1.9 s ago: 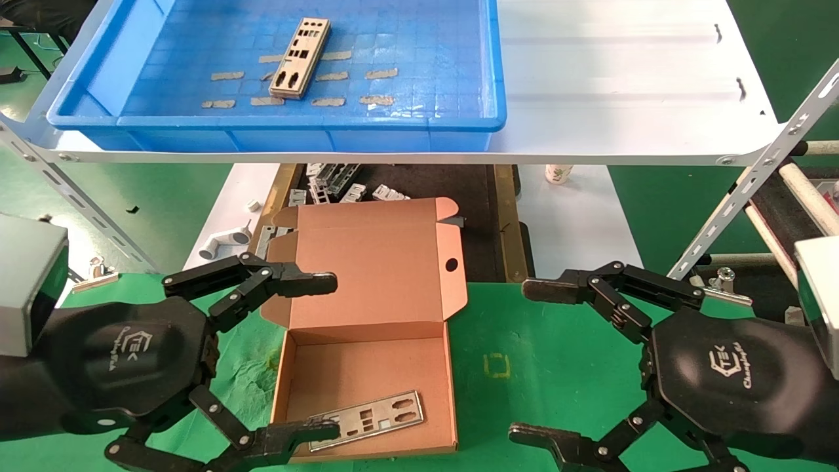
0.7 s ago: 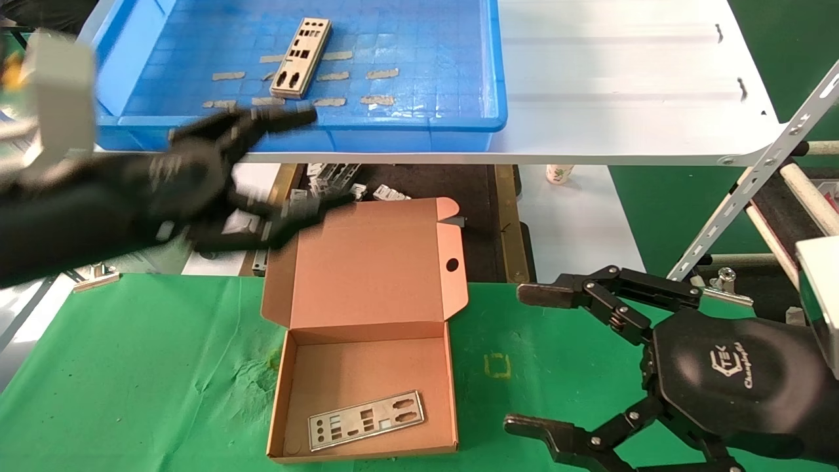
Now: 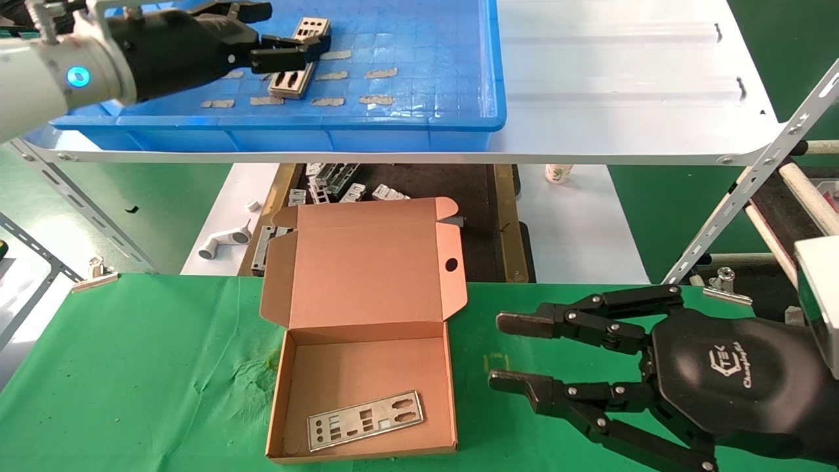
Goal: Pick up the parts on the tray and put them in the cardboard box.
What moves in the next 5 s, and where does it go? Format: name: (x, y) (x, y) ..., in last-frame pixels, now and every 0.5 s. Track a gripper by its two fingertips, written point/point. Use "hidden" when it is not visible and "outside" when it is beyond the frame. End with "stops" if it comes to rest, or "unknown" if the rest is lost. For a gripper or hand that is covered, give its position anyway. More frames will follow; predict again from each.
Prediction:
metal I/O shield plate: (299, 55) (299, 55) (299, 55) (299, 54) (299, 53) (293, 30) (303, 18) (347, 146) (376, 314) (369, 379) (371, 386)
left gripper: (271, 10)/(329, 42) (267, 22)/(326, 50) (272, 33)/(328, 56) (279, 38)/(327, 58) (287, 39)/(321, 53) (286, 17)/(315, 26) (303, 2)/(332, 9) (349, 125)/(362, 155) (380, 291)/(378, 339) (382, 358)/(379, 397) (385, 360)/(383, 401)
right gripper: (497, 323)/(490, 379) (494, 341)/(493, 357) stops

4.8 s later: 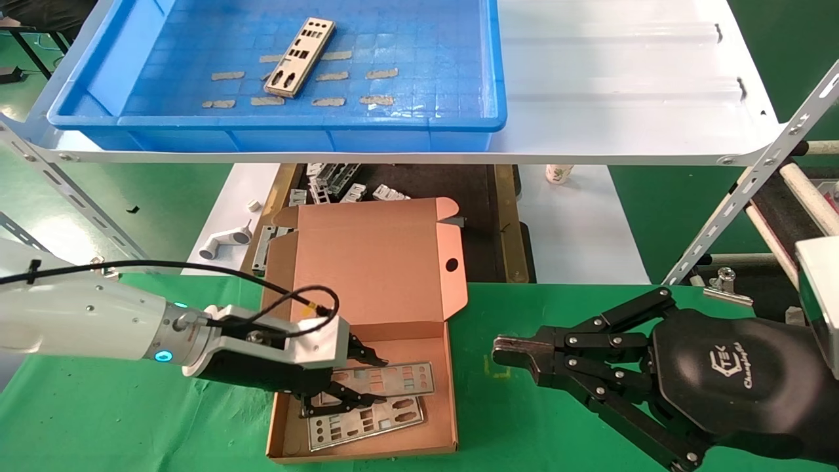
left gripper: (387, 363)/(385, 399) (381, 355)/(379, 404) (376, 348)/(373, 409) (376, 320)/(378, 397) (374, 292)/(382, 383) (364, 282)/(373, 385) (350, 282)/(356, 406) (336, 283)/(338, 431) stops
right gripper: (494, 345)/(493, 354) (494, 345)/(493, 354) (494, 345)/(493, 354) (495, 339)/(492, 360) (498, 328)/(491, 373) (509, 304)/(497, 406) (517, 295)/(503, 420) (523, 289)/(509, 430) stops

